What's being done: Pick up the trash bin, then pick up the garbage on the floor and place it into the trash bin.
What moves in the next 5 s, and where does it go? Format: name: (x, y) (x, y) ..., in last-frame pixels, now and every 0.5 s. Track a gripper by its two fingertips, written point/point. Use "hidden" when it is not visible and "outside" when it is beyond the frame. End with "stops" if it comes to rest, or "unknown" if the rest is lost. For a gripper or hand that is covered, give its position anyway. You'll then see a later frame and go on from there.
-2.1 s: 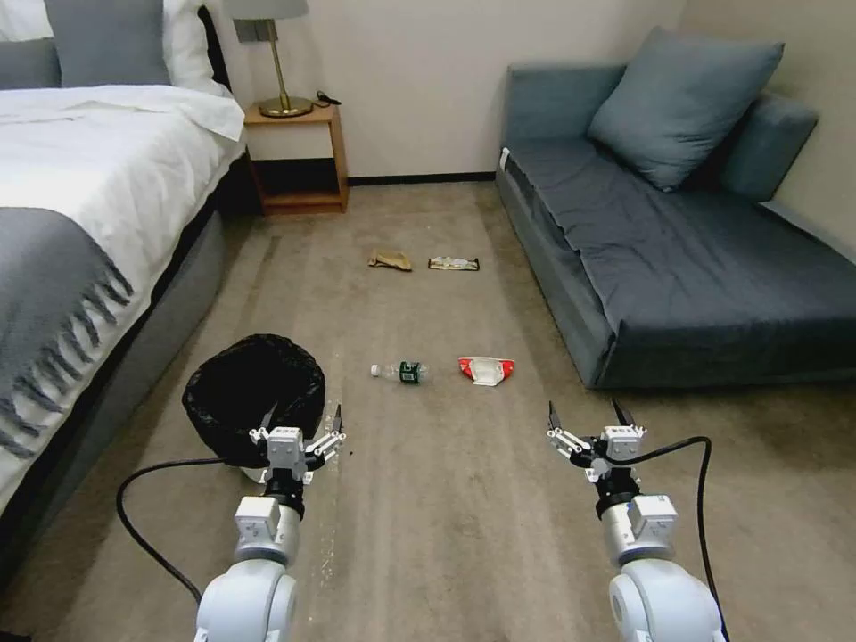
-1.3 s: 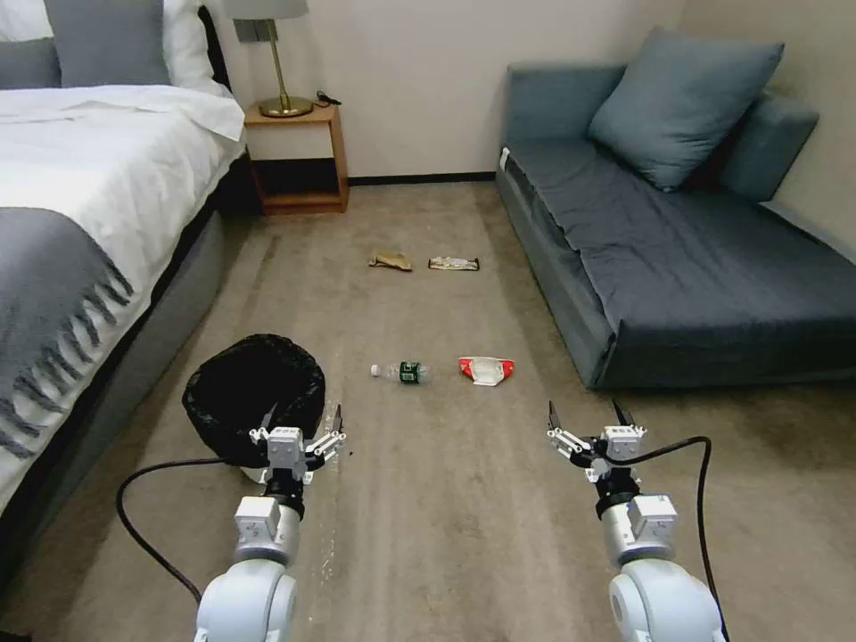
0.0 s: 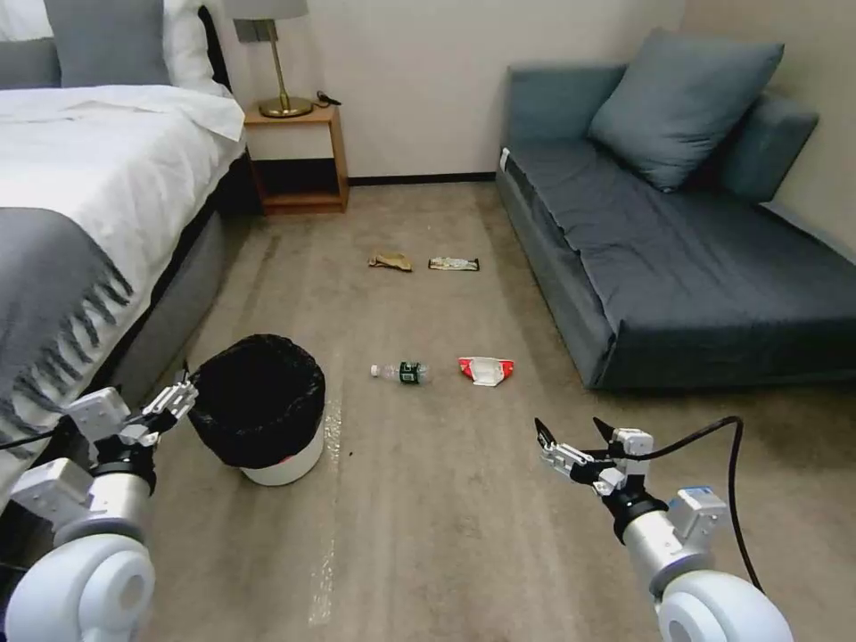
white trash bin with black liner: (255, 408) (255, 408) (255, 408) (255, 408) (255, 408) (260, 408) (255, 409) (241, 404) (225, 398) (217, 398) (216, 402)
robot's left gripper: (121, 389)/(185, 364) (125, 401)/(182, 374) (141, 415)/(183, 379) (181, 420)/(214, 380) (197, 428)/(231, 390) (211, 431)/(231, 409) (215, 434)/(218, 430) (188, 440)/(189, 439) (162, 413)/(164, 412) (137, 419)/(138, 418) (144, 420)/(145, 419)
robot's right gripper: (596, 421)/(539, 421) (600, 426)/(542, 426) (606, 431)/(547, 430) (628, 436)/(568, 431) (629, 436)/(570, 429) (628, 436)/(569, 429) (627, 431)/(568, 424) (622, 439)/(563, 433) (611, 437)/(552, 431) (607, 429)/(549, 421) (604, 422)/(546, 416)

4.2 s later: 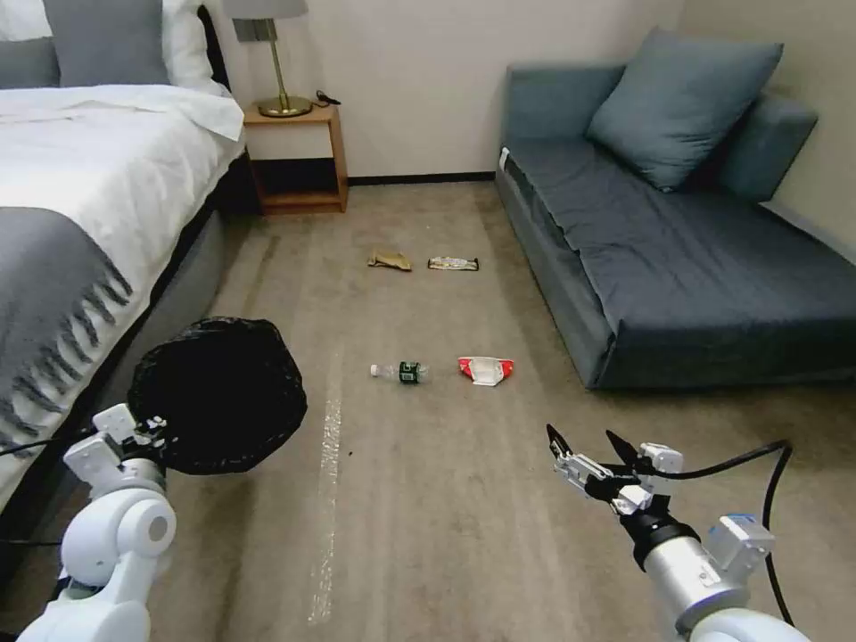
white trash bin with black liner: (218, 396) (217, 399) (215, 403) (214, 407) (214, 410) (214, 414) (214, 416) (215, 417) (213, 417) stops
clear plastic bottle with green label: (401, 372) (401, 377) (400, 383) (400, 388) (398, 409) (397, 429) (395, 455) (393, 483) (392, 514) (392, 535) (392, 535)
red and white wrapper: (486, 370) (486, 375) (487, 380) (488, 385) (490, 405) (493, 425) (496, 450) (500, 477) (505, 507) (508, 527) (508, 527)
crumpled brown wrapper: (391, 262) (390, 264) (390, 267) (389, 269) (388, 279) (386, 290) (384, 302) (382, 316) (381, 330) (380, 338) (380, 338)
robot's left gripper: (148, 414)/(150, 413) (141, 420)/(142, 419) (146, 420)/(148, 419) (146, 425)/(148, 424) (145, 433)/(147, 432) stops
robot's right gripper: (610, 434)/(551, 428) (601, 426)/(543, 419) (607, 421)/(549, 415) (605, 425)/(546, 420) (609, 428)/(550, 422) (608, 431)/(548, 426) (609, 432)/(548, 428) (606, 433)/(546, 429) (606, 434)/(545, 431) (606, 440)/(545, 436) (585, 409)/(531, 420)

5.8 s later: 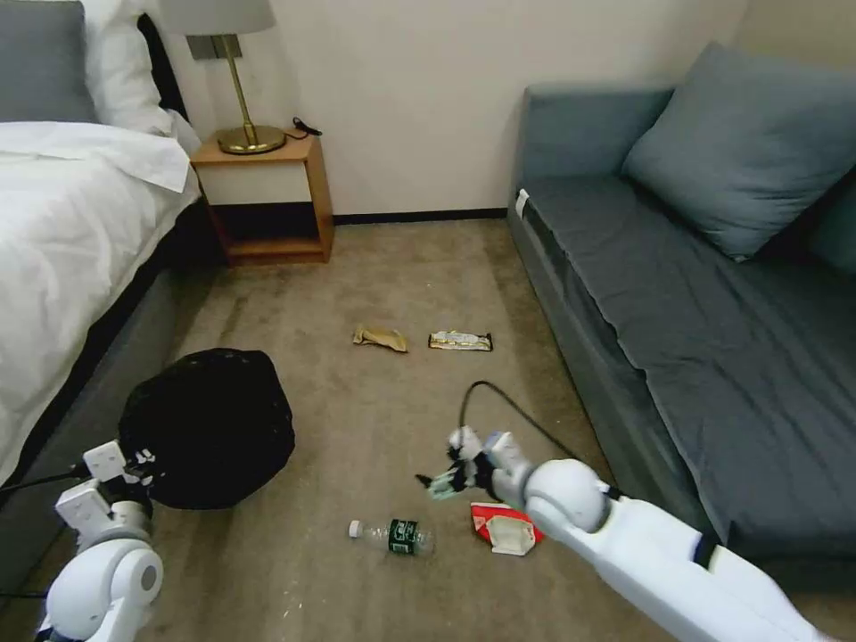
white trash bin with black liner: (207, 428) (210, 432) (212, 437) (215, 441) (218, 444) (222, 447) (226, 448) (230, 448) stops
clear plastic bottle with green label: (392, 535) (392, 535) (392, 535) (390, 529) (381, 500) (372, 470) (340, 459) (294, 459) (249, 459) (258, 464) (263, 462)
robot's left gripper: (138, 439)/(140, 439) (139, 445)/(141, 444) (144, 452)/(146, 451) (145, 451)/(147, 451) (150, 457)/(152, 456) (149, 460)/(150, 459) (160, 460)/(162, 459) stops
robot's right gripper: (450, 439)/(416, 476) (416, 499)/(391, 547) (410, 514)/(387, 563) (406, 512)/(386, 555) (393, 534)/(385, 552) (387, 506)/(380, 517) (331, 382)/(320, 389) (216, 431)/(202, 439) (247, 461)/(235, 470) (263, 451)/(224, 479) (318, 394)/(270, 418)

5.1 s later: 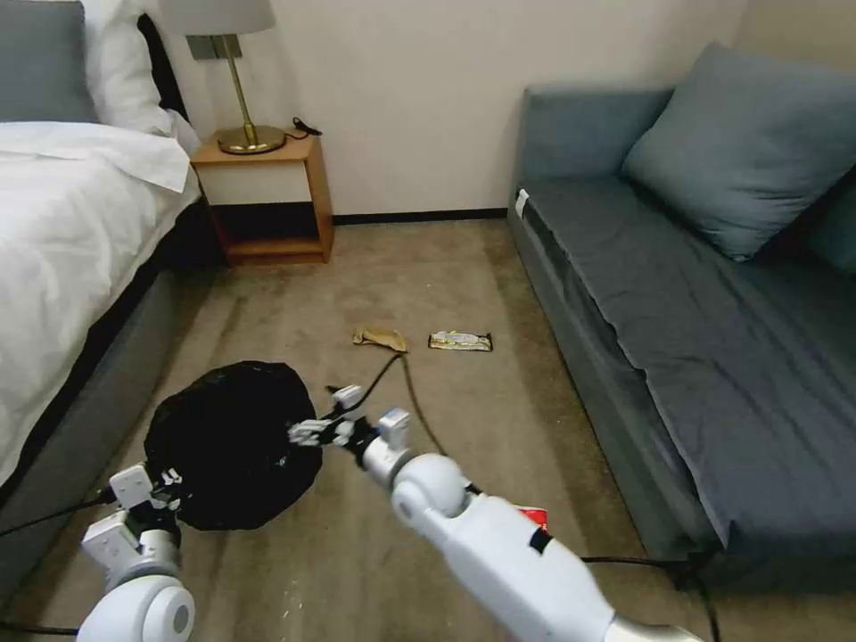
white trash bin with black liner: (233, 445) (234, 447) (236, 451) (239, 459) (239, 464) (237, 466) (236, 465) (235, 461) (238, 456) stops
clear plastic bottle with green label: (263, 461) (262, 463) (261, 467) (263, 475) (263, 478) (262, 480) (261, 480) (258, 476) (259, 471) hidden hidden
red and white wrapper: (508, 527) (508, 527) (509, 526) (509, 525) (506, 523) (503, 517) (459, 464) (388, 383) (278, 412) (243, 433) (242, 451)
robot's left gripper: (163, 456)/(165, 455) (163, 454)/(165, 453) (164, 462)/(165, 462) (165, 472)/(167, 471) (165, 477)/(167, 476) (163, 478)/(165, 477) (164, 478)/(166, 477) (162, 474)/(164, 473) (169, 468)/(171, 468) stops
robot's right gripper: (331, 387)/(284, 409) (479, 431)/(441, 454) (520, 494)/(486, 526) (522, 513)/(489, 547) (513, 517)/(494, 537) (499, 523)/(498, 523) (459, 466)/(459, 467) (381, 384)/(380, 384) (255, 418)/(255, 418) (237, 432)/(237, 433) (254, 426)/(231, 451)

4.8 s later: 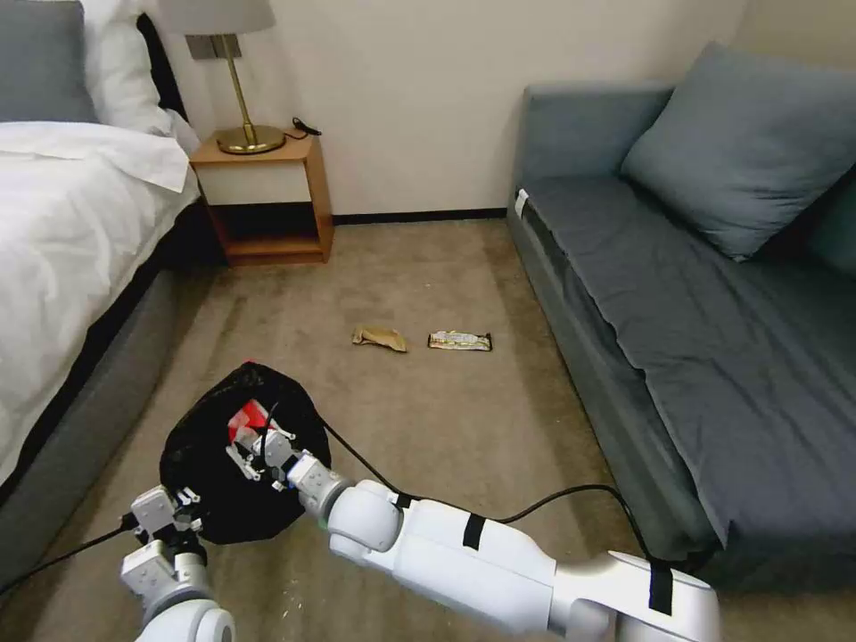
red and white wrapper: (251, 429) (227, 483) (226, 484) (227, 485) (223, 487) stops
crumpled brown wrapper: (380, 338) (380, 338) (380, 338) (380, 338) (380, 338) (380, 342) (379, 354) (378, 366) (377, 379) (374, 406) (371, 433)
robot's right gripper: (251, 429)/(237, 444) (270, 404)/(229, 444) (378, 365)/(333, 394) (459, 404)/(418, 424) (463, 416)/(422, 436) (470, 417)/(430, 436) (466, 417)/(427, 437) (467, 420)/(427, 440) stops

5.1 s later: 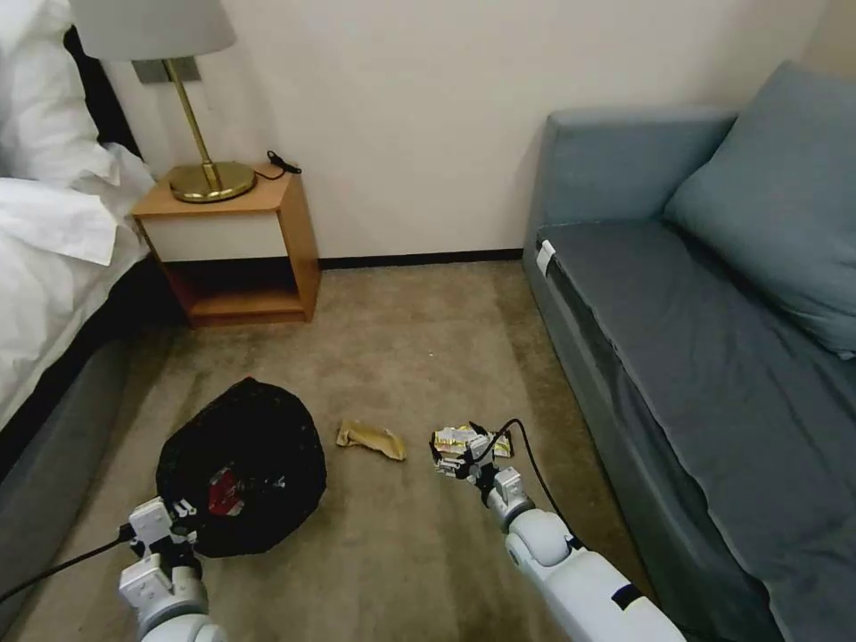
crumpled brown wrapper: (370, 439) (368, 470) (365, 502) (365, 502) (365, 502) (367, 501) (374, 490) (368, 463) (309, 400) (233, 426) (227, 464)
robot's right gripper: (470, 424)/(431, 444) (462, 428)/(424, 452) (447, 431)/(411, 459) (405, 426)/(373, 460) (381, 445)/(359, 485) (383, 469)/(367, 504) (386, 476)/(381, 486) (383, 461)/(383, 461) (314, 388)/(313, 388) (207, 451)/(207, 452) (262, 455)/(262, 455)

